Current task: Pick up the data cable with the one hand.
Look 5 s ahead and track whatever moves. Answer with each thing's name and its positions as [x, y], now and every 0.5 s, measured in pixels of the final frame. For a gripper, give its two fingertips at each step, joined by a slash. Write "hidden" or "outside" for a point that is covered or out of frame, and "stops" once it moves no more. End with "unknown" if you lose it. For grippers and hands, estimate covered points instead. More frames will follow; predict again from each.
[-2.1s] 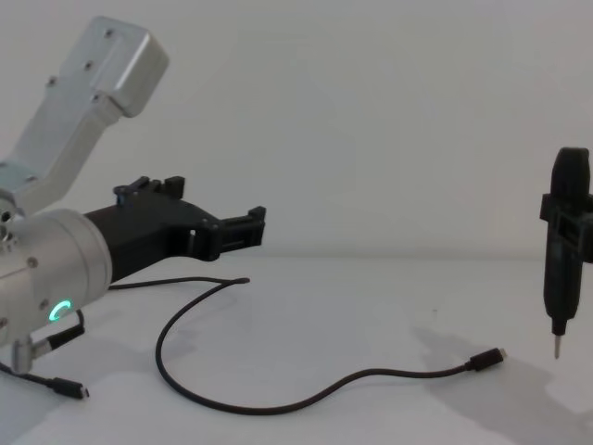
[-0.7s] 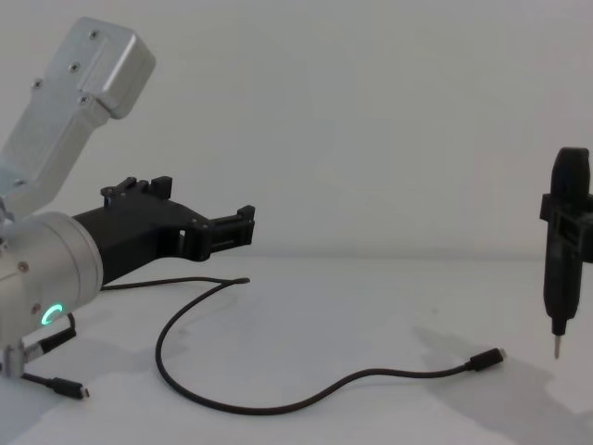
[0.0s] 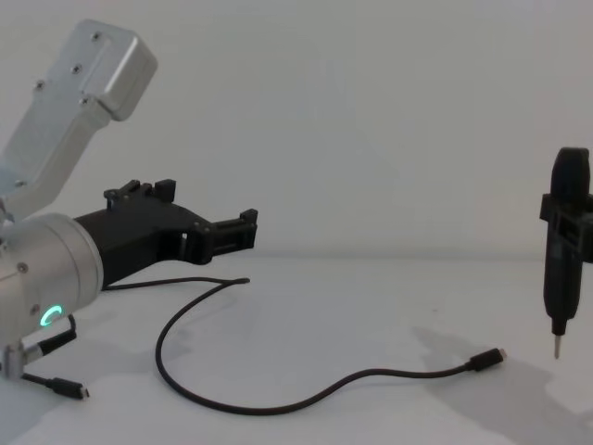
left gripper: [252, 216]/[170, 186] [267, 233]/[192, 197] [278, 267]/[218, 220] [303, 298]/[250, 248] [338, 324]/[284, 276] [365, 351]/[311, 303] [378, 373]/[325, 324] [384, 387]/[330, 336] [375, 384]/[337, 347] [363, 378]/[345, 357] [355, 374]/[351, 365]

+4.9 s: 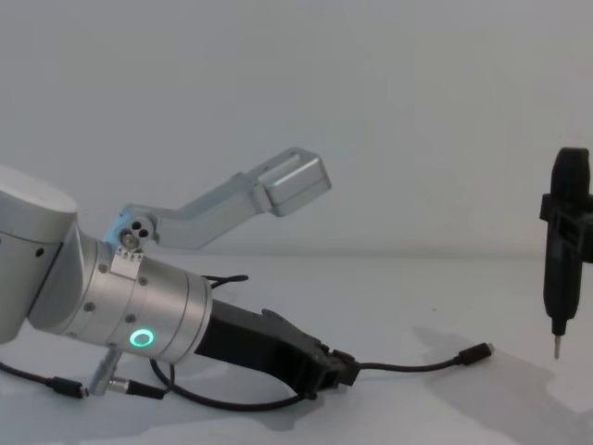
black data cable: [221, 352] [227, 343] [237, 330] [244, 321] [248, 317] stops
black voltage tester pen: [565, 244] [568, 209] [571, 161] [572, 135] [576, 138] [578, 153] [577, 160] [576, 167] [574, 168] [571, 167] [567, 170]
left gripper: [355, 374]/[350, 364] [363, 352]/[359, 342] [374, 321]/[370, 311] [385, 302]/[381, 292] [389, 295]/[385, 285] stops
right gripper: [547, 208]/[566, 204] [549, 172]/[569, 170] [553, 123]/[573, 124] [556, 97]/[576, 98] [561, 100]/[581, 102] [564, 115]/[583, 117] [563, 122]/[582, 123] [561, 128]/[581, 130] [560, 130]/[579, 131] [556, 129]/[576, 130] [552, 132]/[572, 133]

